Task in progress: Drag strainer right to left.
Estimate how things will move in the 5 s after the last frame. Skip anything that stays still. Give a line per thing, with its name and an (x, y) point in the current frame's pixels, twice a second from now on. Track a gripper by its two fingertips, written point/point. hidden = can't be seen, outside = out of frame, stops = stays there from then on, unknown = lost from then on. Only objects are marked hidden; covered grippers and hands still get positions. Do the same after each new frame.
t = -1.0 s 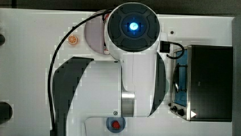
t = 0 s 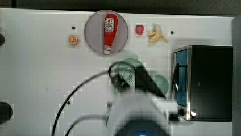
green oval strainer: (130, 82) (130, 82) (130, 82) (123, 82) (118, 79) (109, 78) (98, 82) (86, 82) (75, 80) (64, 79) (56, 77)
gripper: (137, 103)/(121, 81) (133, 99)/(124, 83) (122, 89)/(118, 73) (116, 85)/(114, 70) (112, 86)/(111, 70) (96, 85)/(95, 70) (83, 89)/(82, 74) (74, 85)/(74, 69) (64, 85)/(64, 70) (51, 84)/(52, 69) (45, 83)/(46, 67)

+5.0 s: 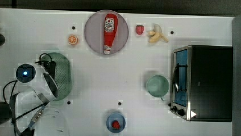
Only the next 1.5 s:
green oval strainer: (55, 77) (50, 78) hidden hidden
gripper: (45, 83)/(46, 68) (41, 88)/(42, 73) (44, 97)/(41, 81) (60, 82)/(48, 59)

